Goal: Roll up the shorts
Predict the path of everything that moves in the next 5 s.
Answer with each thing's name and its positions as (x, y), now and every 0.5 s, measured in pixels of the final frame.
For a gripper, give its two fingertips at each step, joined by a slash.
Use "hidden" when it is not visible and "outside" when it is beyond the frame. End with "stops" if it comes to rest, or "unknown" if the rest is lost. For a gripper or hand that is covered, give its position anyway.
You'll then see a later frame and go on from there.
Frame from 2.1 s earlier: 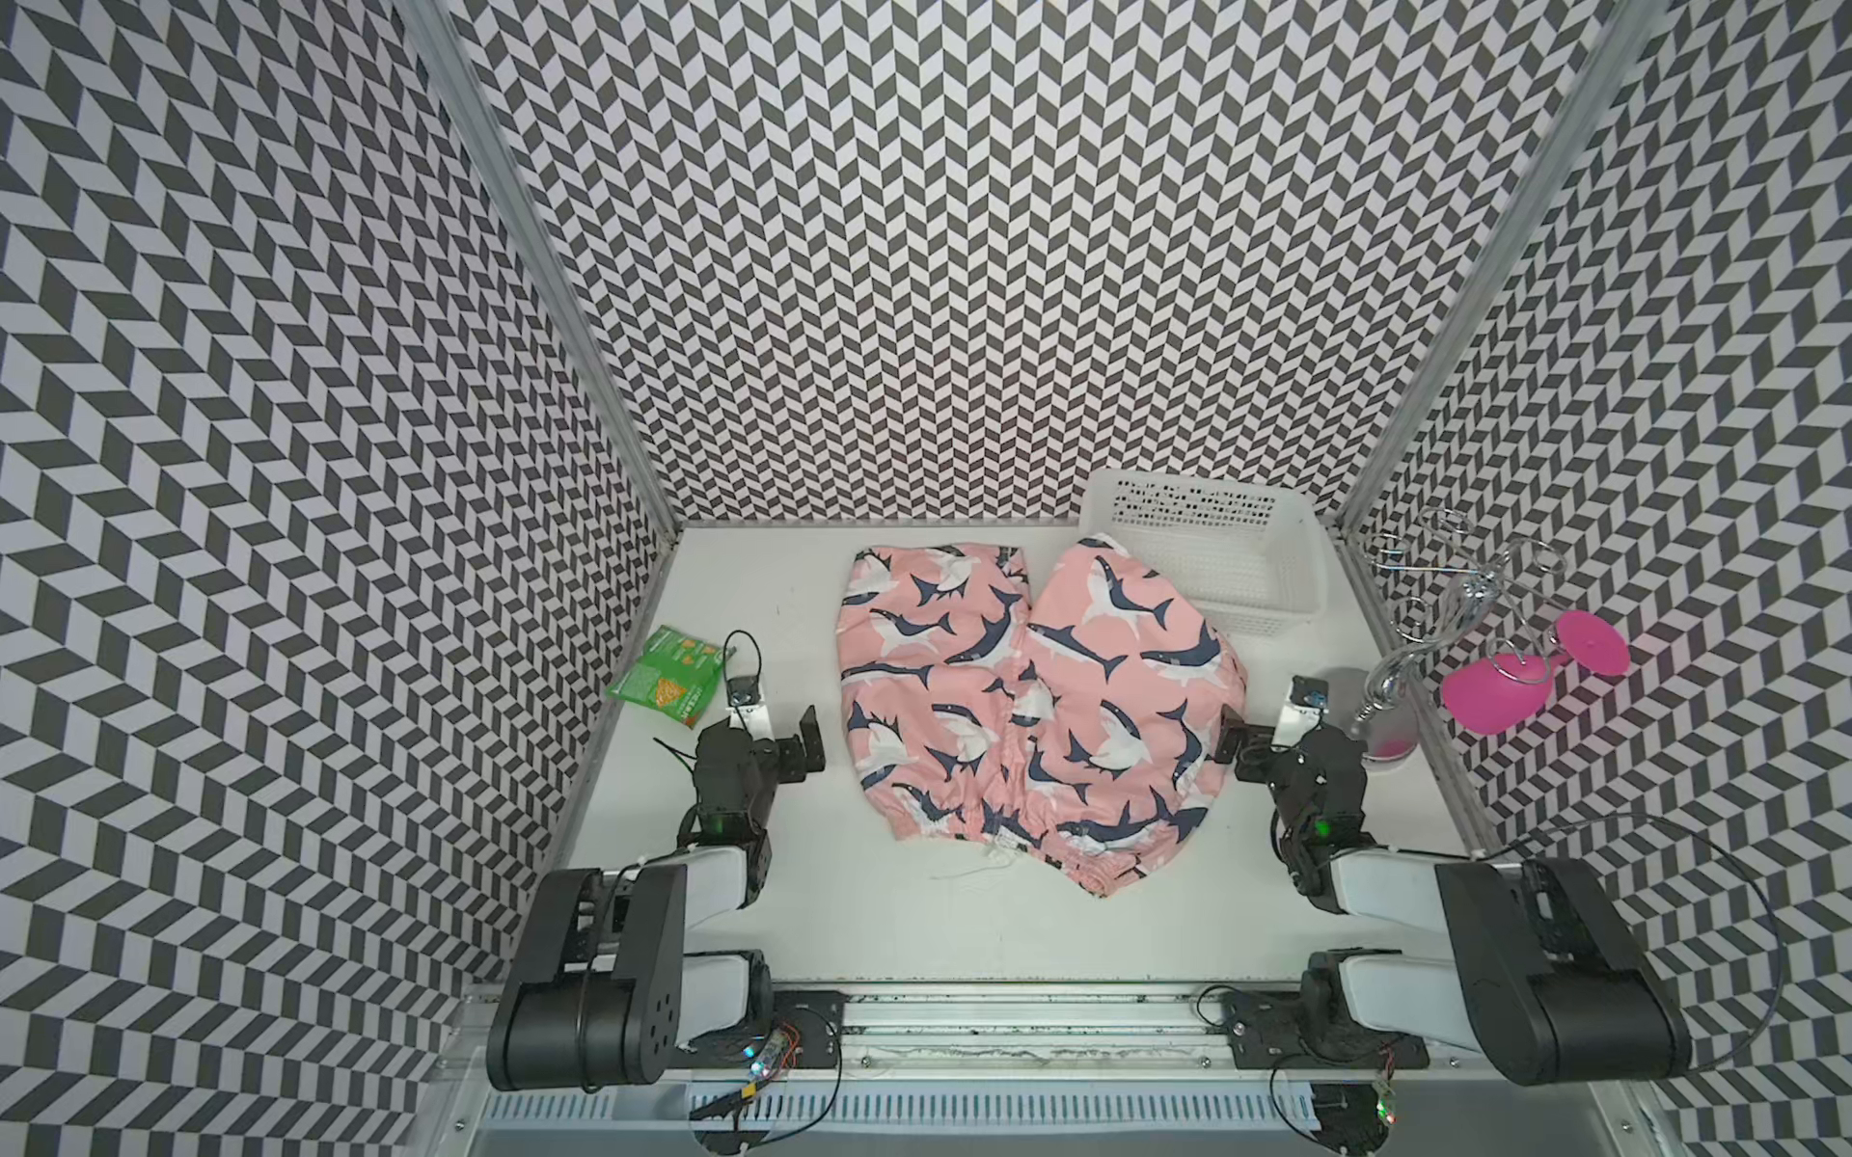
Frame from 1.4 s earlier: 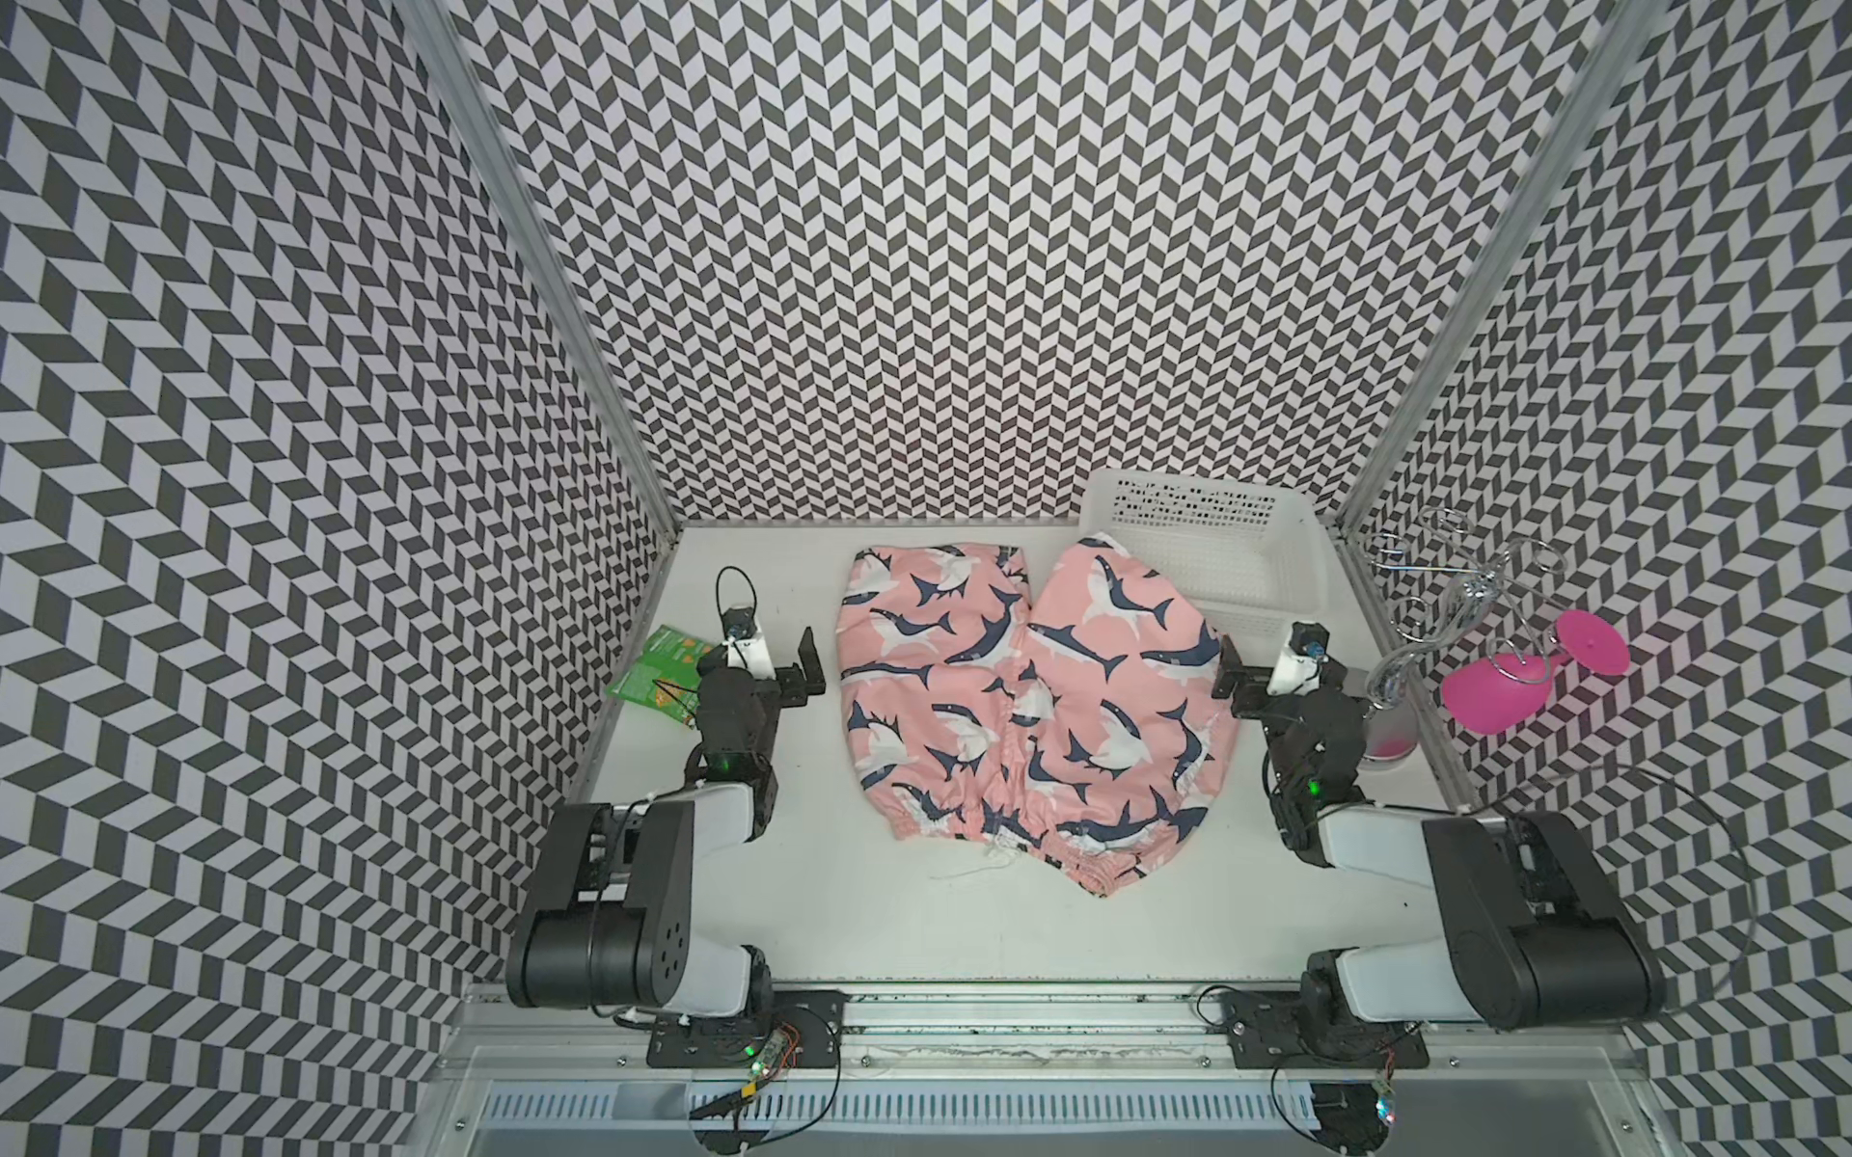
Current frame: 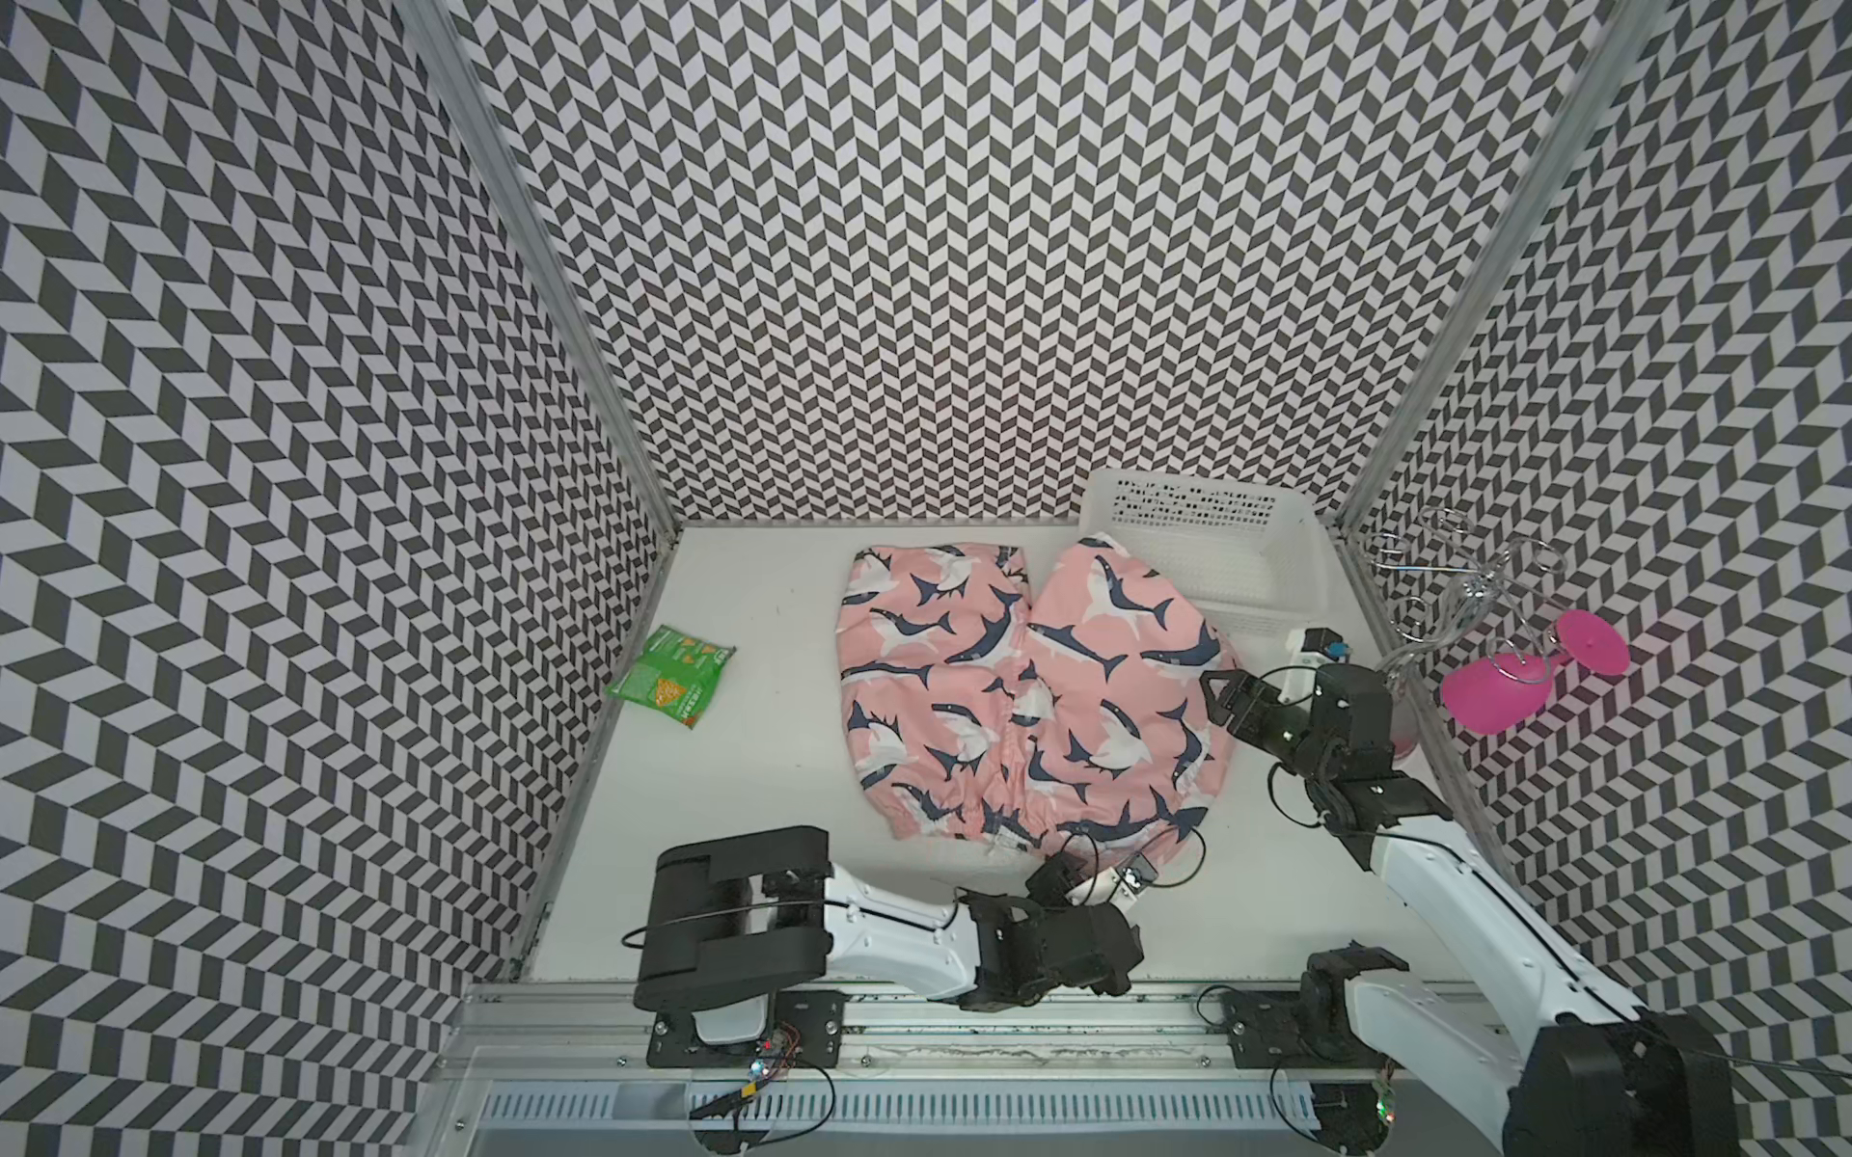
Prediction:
pink shark-print shorts: (1039, 709) (1036, 703) (1013, 706) (1004, 729) (1004, 729) (1004, 729) (1004, 726) (998, 729) (997, 727) (1001, 723) (977, 714)
robot's left gripper: (1085, 864)/(1134, 927) (1108, 875)/(1108, 876) (1013, 868)/(1014, 870) (976, 911)/(978, 911) (986, 913)/(987, 914) (991, 912)/(992, 912) (989, 889)/(991, 889) (993, 913)/(995, 914) (992, 913)/(994, 914) (994, 890)/(995, 891) (976, 902)/(978, 903)
robot's right gripper: (1203, 676)/(1246, 697) (1204, 680)/(1248, 705) (1200, 669)/(1240, 693) (1203, 676)/(1246, 701) (1210, 714)/(1241, 732) (1221, 712)/(1223, 713) (1211, 671)/(1253, 692) (1209, 696)/(1249, 713) (1223, 694)/(1226, 695) (1223, 601)/(1225, 602) (1172, 520)/(1175, 520)

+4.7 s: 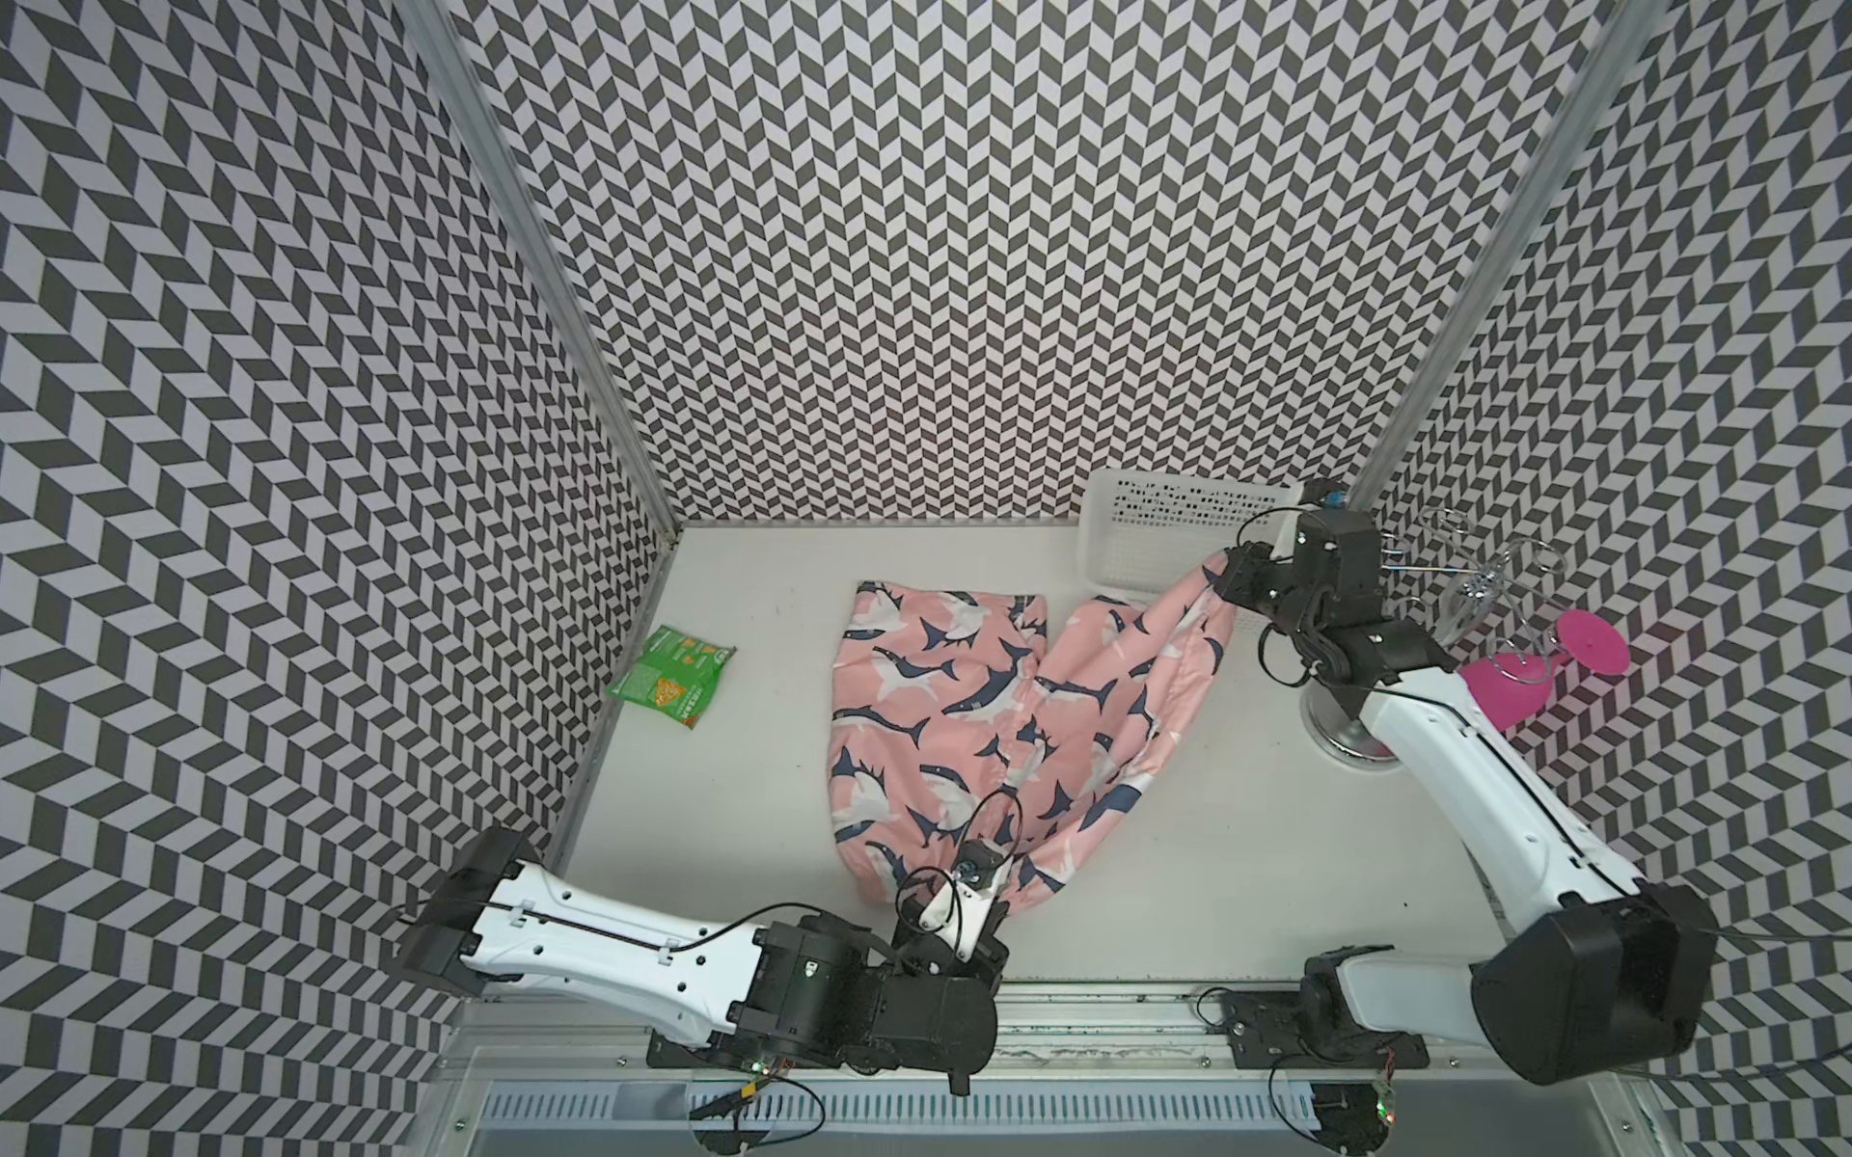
pink shark-print shorts: (1001, 723) (955, 707) (935, 725) (929, 737) (929, 738) (931, 728) (934, 713) (959, 685) stops
robot's left gripper: (1001, 904)/(1003, 905) (927, 895)/(929, 895) (843, 911)/(844, 910) (823, 910)/(866, 887) (859, 867)/(902, 856) (851, 884)/(884, 876) (864, 864)/(893, 855) (894, 825)/(920, 818) (890, 778)/(941, 768) (823, 818)/(872, 786) (866, 837)/(910, 807)
robot's right gripper: (1235, 553)/(1237, 554) (1064, 466)/(1067, 466) (908, 510)/(910, 510) (873, 534)/(908, 527) (945, 604)/(977, 594) (980, 674)/(1005, 672) (991, 604)/(1018, 606) (987, 554)/(1016, 555) (1001, 668)/(1033, 656) (926, 836)/(953, 789) (946, 823)/(962, 793)

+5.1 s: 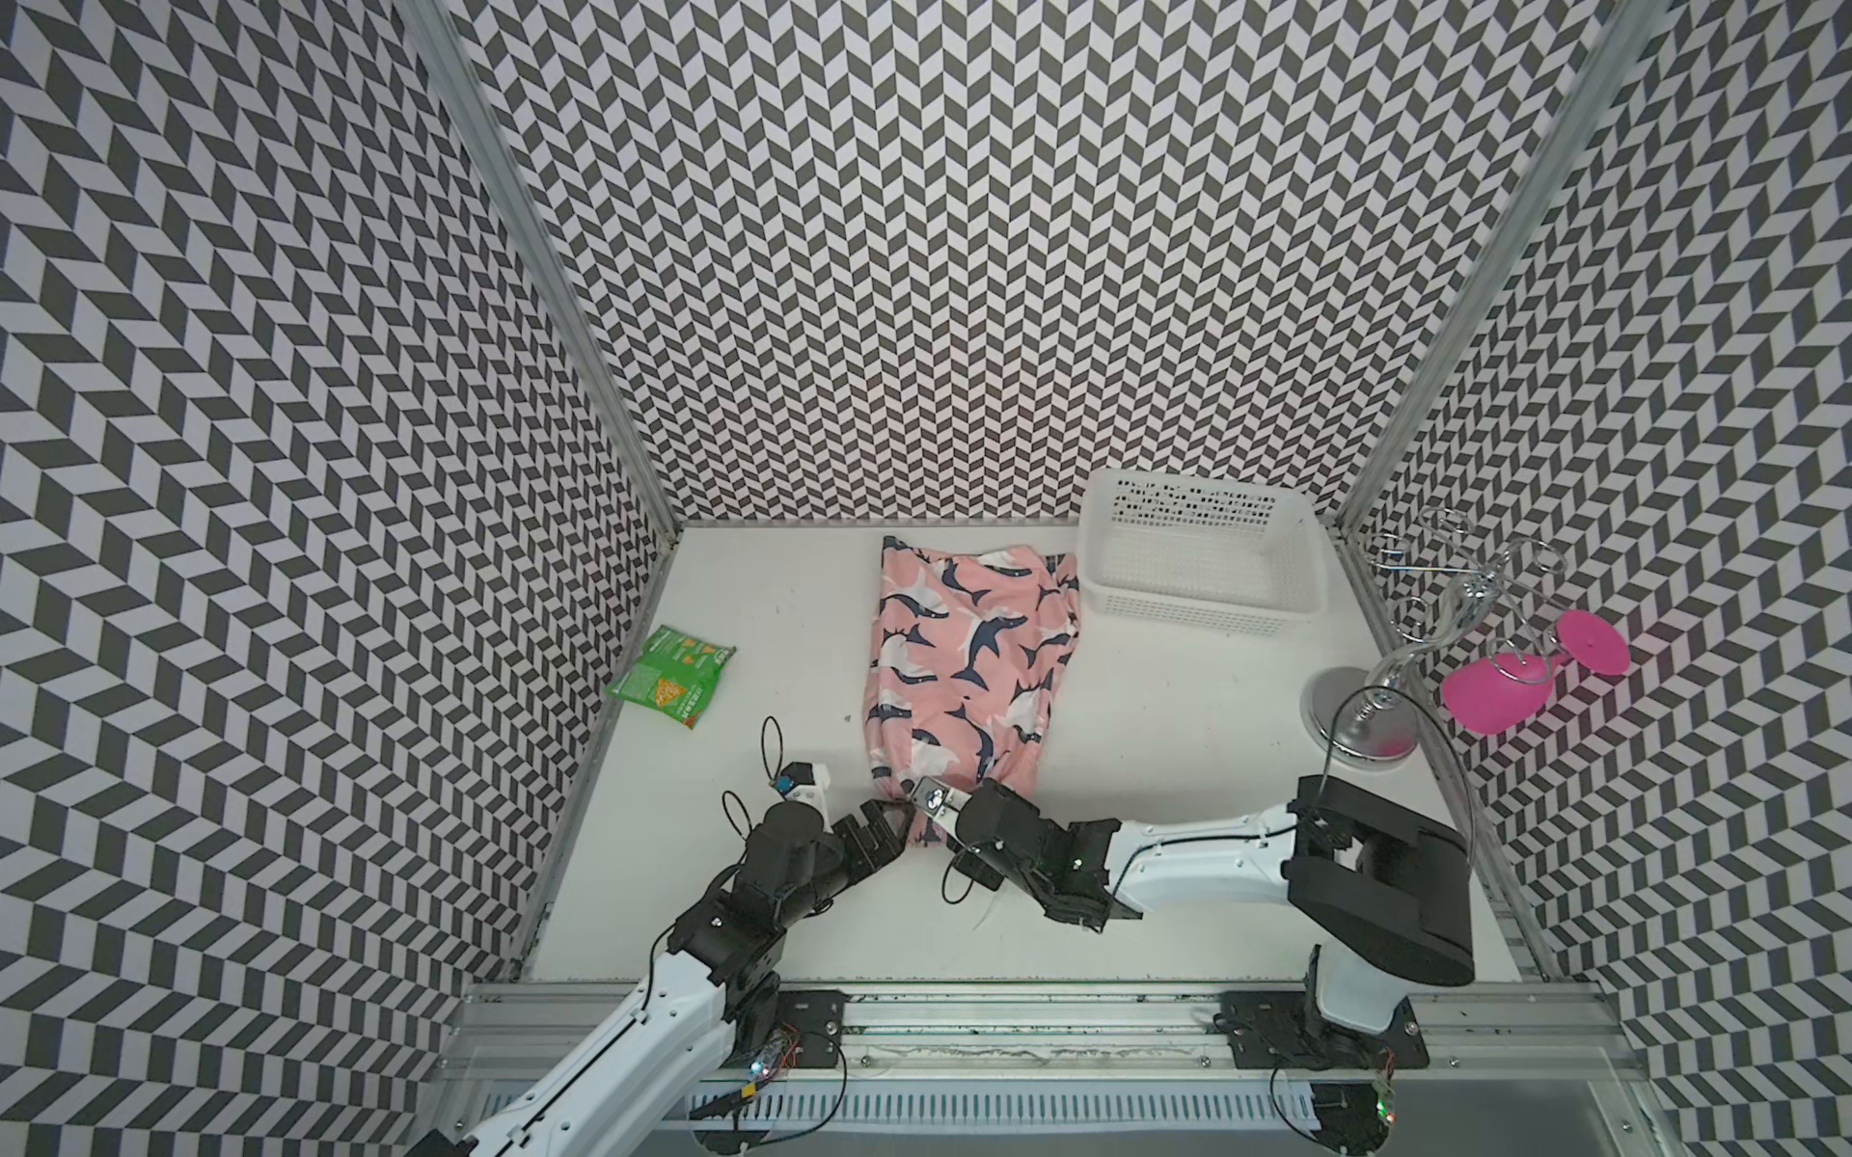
pink shark-print shorts: (969, 680) (969, 680) (969, 680) (969, 680) (960, 685) (963, 675) (964, 674) (966, 677) (961, 674) (963, 663) (961, 643)
robot's left gripper: (868, 839)/(912, 809) (895, 816)/(933, 794) (885, 823)/(927, 797) (919, 815)/(945, 802) (901, 825)/(905, 822) (911, 796)/(914, 793) (911, 797)/(915, 793) (905, 797)/(909, 794) (836, 759)/(877, 730) (830, 784)/(870, 752) (839, 796)/(878, 766)
robot's right gripper: (952, 819)/(966, 796) (962, 817)/(973, 803) (959, 819)/(969, 806) (956, 820)/(965, 807) (964, 824)/(999, 779) (980, 867)/(1007, 806) (956, 820)/(981, 771) (969, 807)/(971, 802) (939, 827)/(940, 820) (939, 808)/(941, 803) (931, 757)/(932, 754)

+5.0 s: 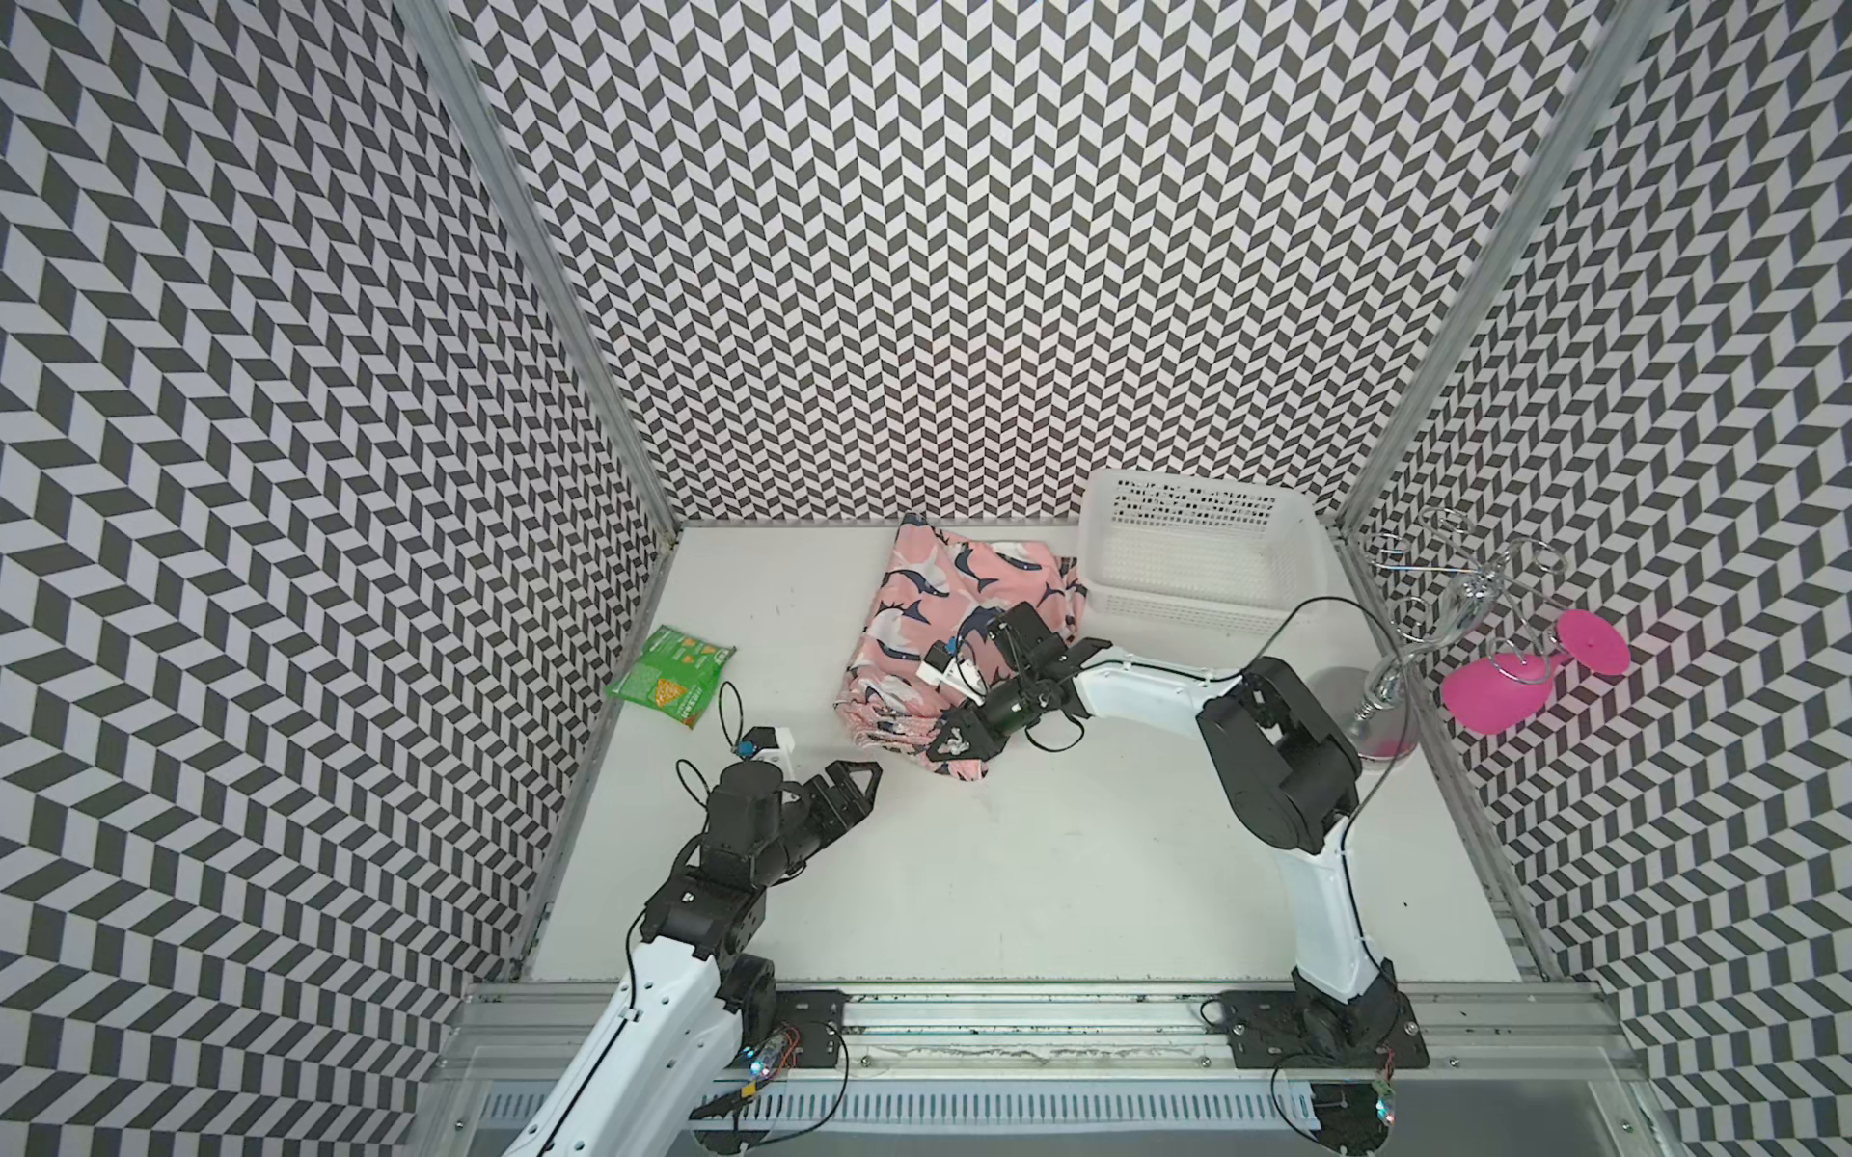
robot's left gripper: (841, 799)/(879, 769) (858, 809)/(892, 782) (860, 778)/(899, 747) (872, 743)/(909, 714) (892, 707)/(924, 680) (916, 693)/(918, 691) (900, 716)/(902, 714) (887, 756)/(889, 753) (889, 764)/(891, 761) (884, 763)/(889, 756) (819, 732)/(845, 692)
robot's right gripper: (931, 754)/(932, 752) (946, 746)/(947, 745) (944, 737)/(945, 737) (947, 736)/(949, 736) (946, 730)/(948, 731) (951, 729)/(953, 730) (965, 710)/(987, 693) (941, 830)/(959, 780) (932, 833)/(938, 789) (921, 778)/(925, 761) (917, 794)/(919, 789)

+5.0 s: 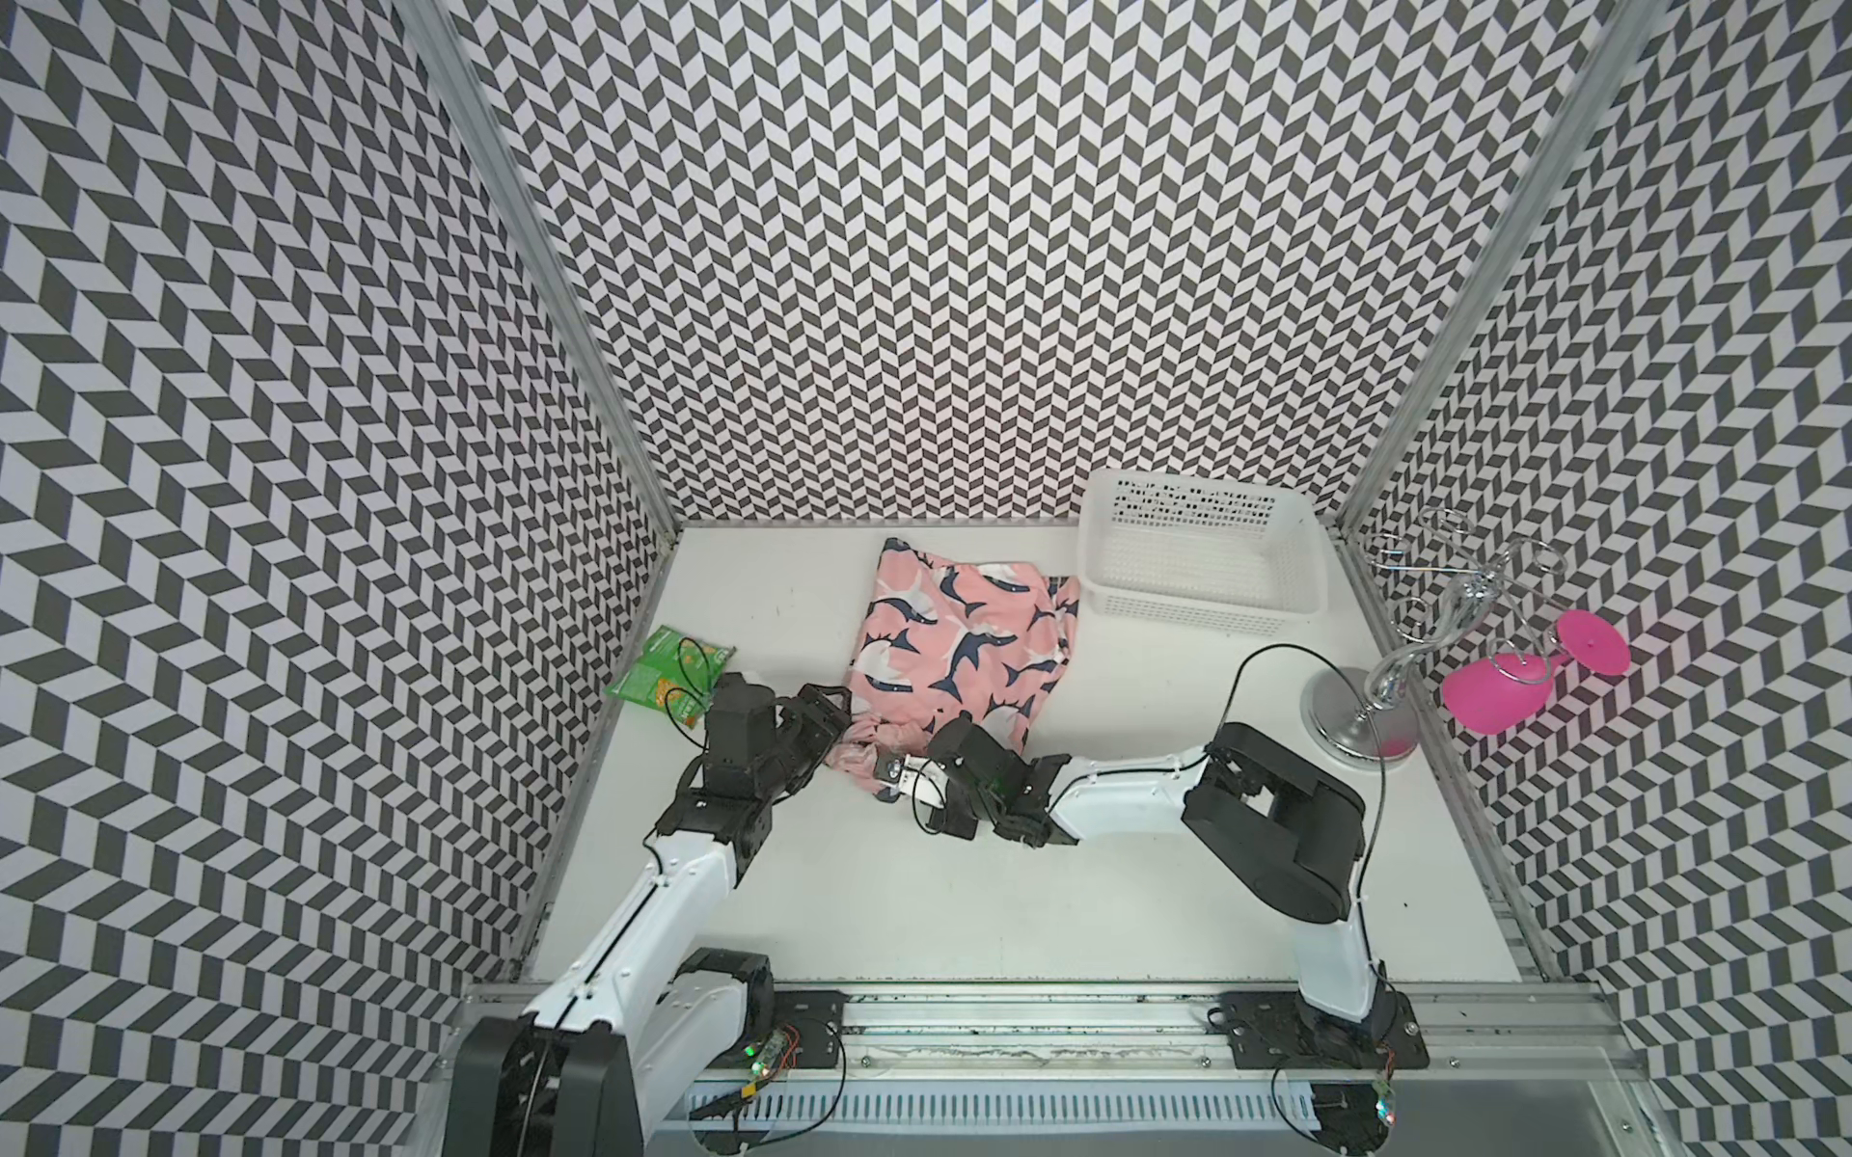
robot's left gripper: (823, 732)/(849, 692) (818, 801)/(847, 763) (848, 828)/(879, 795) (855, 795)/(884, 761) (883, 753)/(898, 735) (895, 737)/(898, 734) (892, 759)/(894, 756) (892, 764)/(894, 762) (873, 764)/(894, 736) (834, 763)/(861, 730) (852, 785)/(877, 754)
robot's right gripper: (918, 791)/(920, 785) (912, 804)/(913, 800) (921, 792)/(922, 792) (926, 785)/(926, 785) (926, 784)/(927, 784) (947, 755)/(958, 750) (939, 824)/(958, 778) (951, 817)/(960, 774) (939, 791)/(940, 785) (931, 797)/(933, 792) (932, 802)/(934, 800)

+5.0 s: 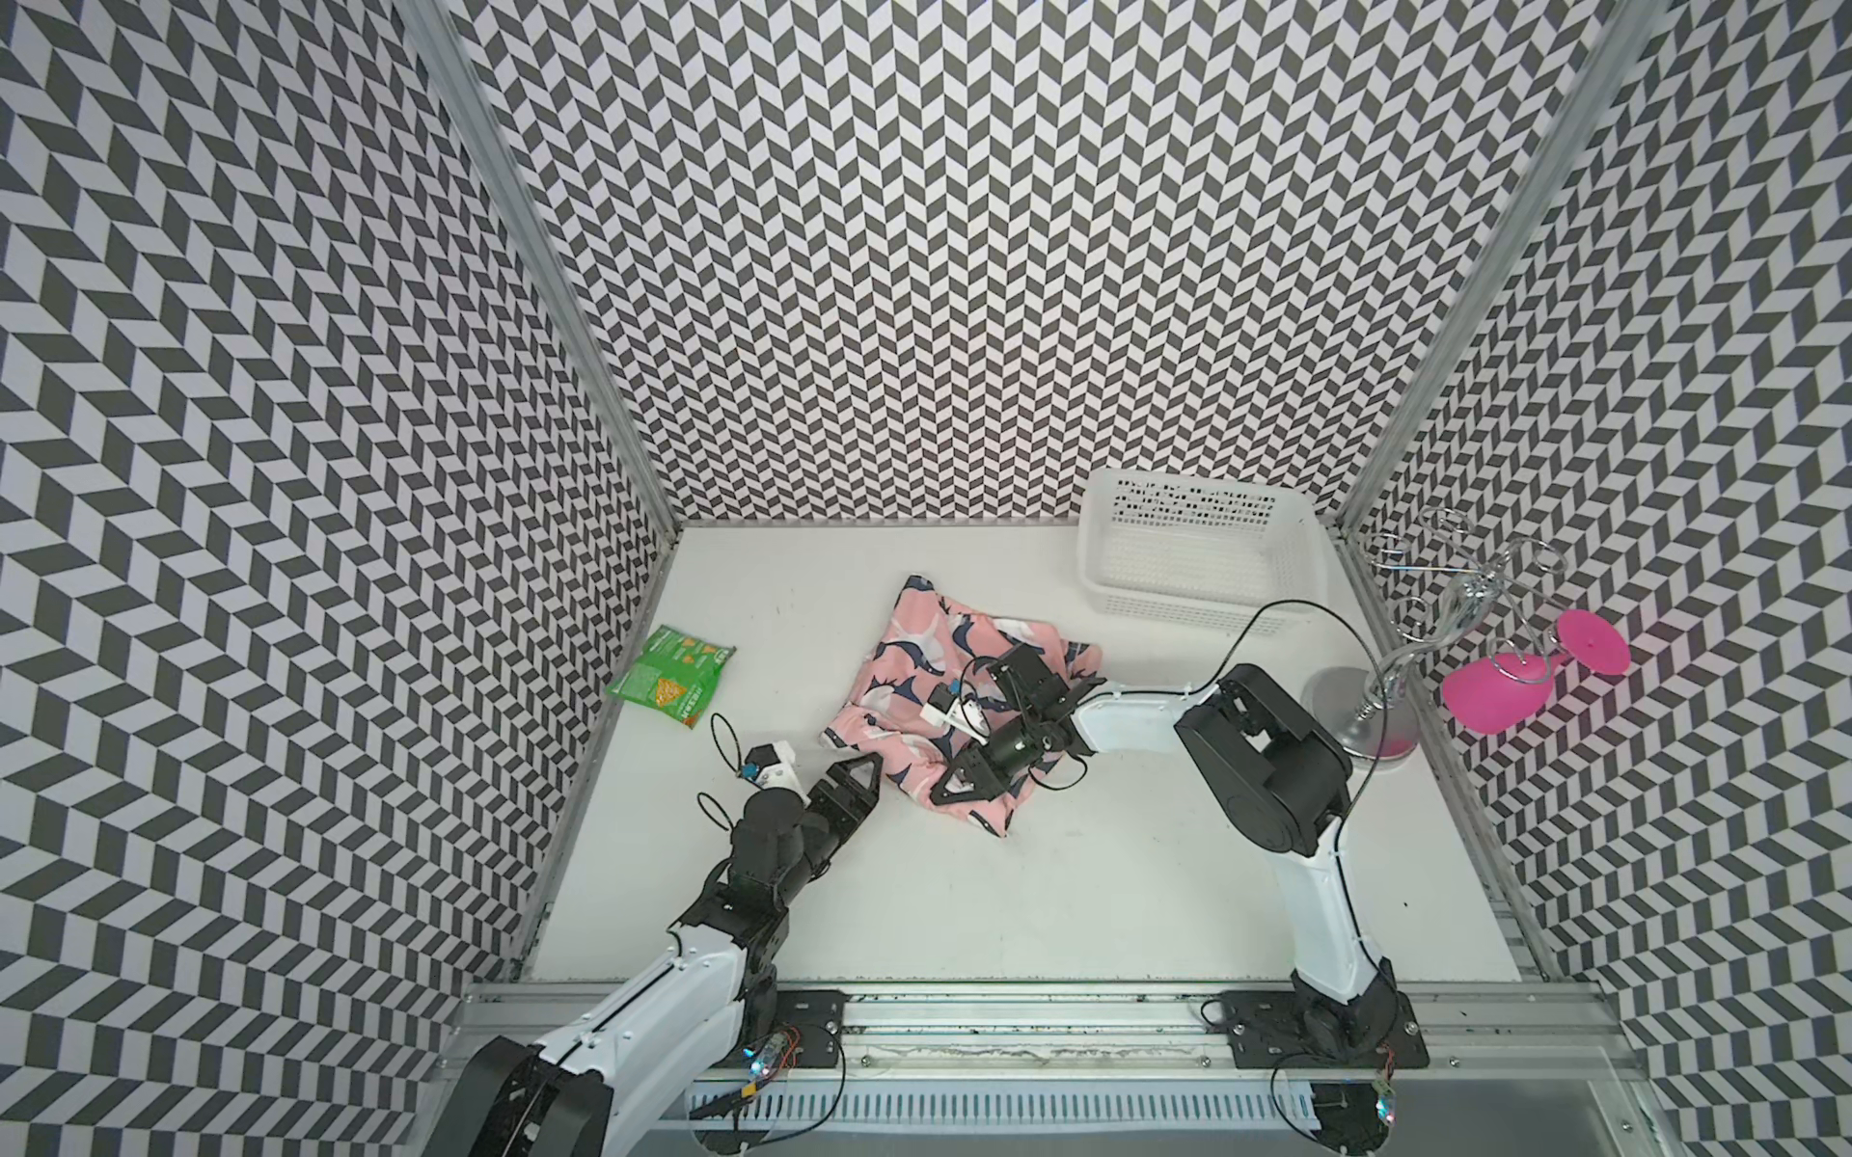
pink shark-print shorts: (969, 703) (969, 703) (984, 705) (994, 706) (1000, 710) (1002, 711) (988, 705) (982, 713) (983, 717) (992, 715) (1001, 727)
robot's left gripper: (852, 789)/(876, 758) (863, 785)/(889, 751) (891, 751)/(902, 737) (903, 737)/(907, 732) (903, 749)/(907, 744) (901, 753)/(905, 748) (858, 735)/(891, 701) (866, 782)/(896, 748) (900, 747)/(919, 723) (920, 721)/(923, 718) (912, 752)/(915, 748)
robot's right gripper: (932, 801)/(933, 799) (934, 802)/(936, 800) (937, 800)/(938, 799) (957, 781)/(975, 756) (942, 823)/(967, 770) (952, 793)/(954, 789) (943, 773)/(946, 768) (953, 784)/(956, 783) (956, 785)/(958, 784) (970, 767)/(985, 756) (944, 816)/(973, 772)

